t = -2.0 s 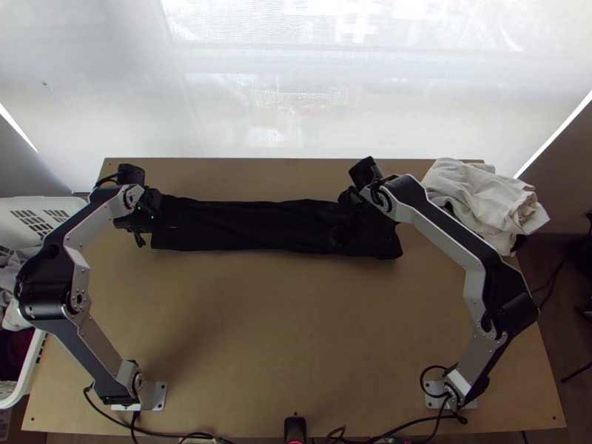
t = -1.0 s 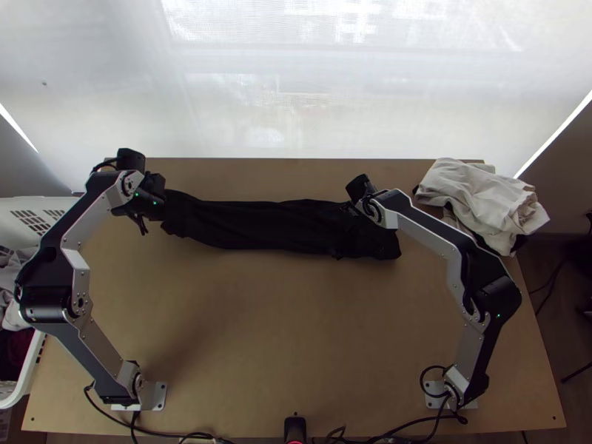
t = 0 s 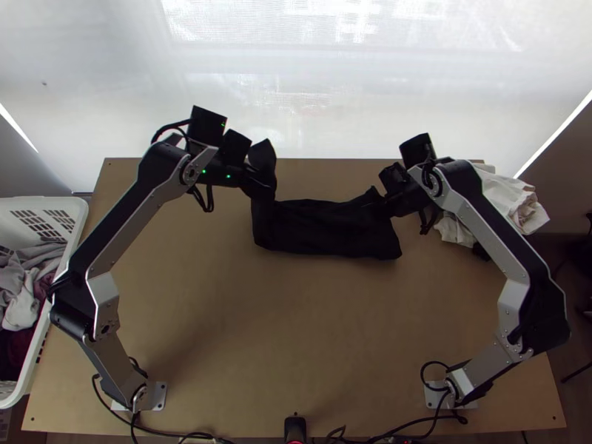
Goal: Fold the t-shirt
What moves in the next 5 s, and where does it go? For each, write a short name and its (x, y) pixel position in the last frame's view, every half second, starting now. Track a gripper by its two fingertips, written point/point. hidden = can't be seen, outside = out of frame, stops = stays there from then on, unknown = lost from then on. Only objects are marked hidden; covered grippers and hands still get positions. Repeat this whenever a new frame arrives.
black garment: (317, 218) (331, 222) (339, 225) stops
robot's left gripper: (266, 179)/(267, 180) (327, 195)/(328, 196) (359, 206)/(360, 207) (378, 216)/(379, 217) (372, 215)/(392, 232) (294, 202)/(317, 217) (270, 230)/(292, 244) (287, 214)/(308, 229) (286, 219)/(306, 233) (280, 224)/(299, 240) (279, 224)/(298, 240)
robot's right gripper: (357, 220)/(384, 209) (388, 224)/(418, 214) (393, 235)/(424, 226) (395, 240)/(426, 232) (396, 244)/(427, 237) (369, 227)/(398, 216) (352, 249)/(378, 238) (364, 246)/(390, 233) (351, 248)/(376, 232) (335, 256)/(357, 233) (321, 263)/(337, 236)

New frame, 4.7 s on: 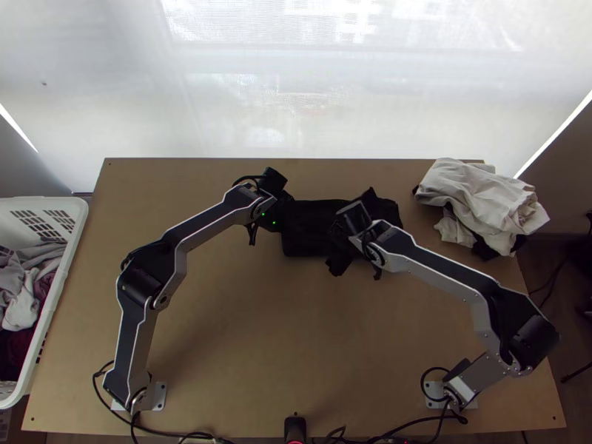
black garment: (342, 228) (343, 227) (344, 226) (354, 214) (385, 193) (455, 172) (522, 161) (544, 177) (508, 185) (492, 199) (489, 203)
robot's left gripper: (280, 225)/(299, 240) (279, 223)/(298, 239) (279, 222)/(299, 238) (257, 196)/(280, 211) (206, 195)/(232, 206) (181, 213)/(209, 222) (171, 227)/(199, 235) (167, 235)/(194, 242) (157, 241)/(185, 247) stops
robot's right gripper: (329, 256)/(348, 230) (317, 263)/(333, 235) (322, 241)/(326, 234) (334, 213)/(335, 212) (385, 166)/(387, 165) (475, 133)/(477, 132) outside (561, 139)/(564, 140) (489, 159)/(490, 159) (449, 196)/(473, 203) (459, 190)/(490, 197)

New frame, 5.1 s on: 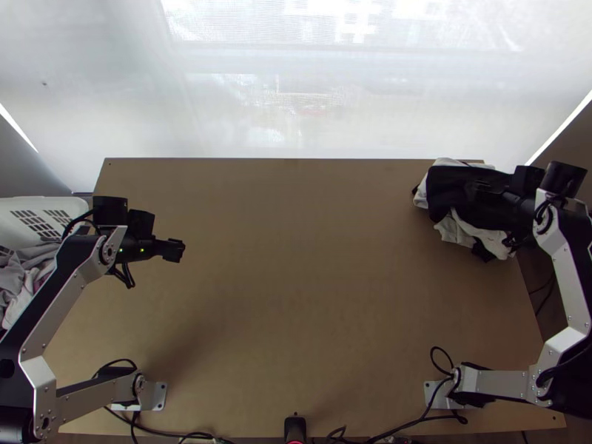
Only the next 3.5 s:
robot's left gripper: (157, 243)/(185, 249) (156, 249)/(185, 255) (153, 254)/(182, 260) (122, 237)/(158, 242) (113, 252)/(152, 256) (78, 275)/(119, 270) (90, 292)/(126, 283) (89, 296)/(125, 285)
robot's right gripper: (462, 184)/(494, 190) (453, 187)/(480, 193) (449, 201)/(476, 207) (469, 155)/(503, 160) (420, 206)/(460, 201) (441, 238)/(482, 242) (453, 267)/(490, 277) (483, 276)/(512, 298)

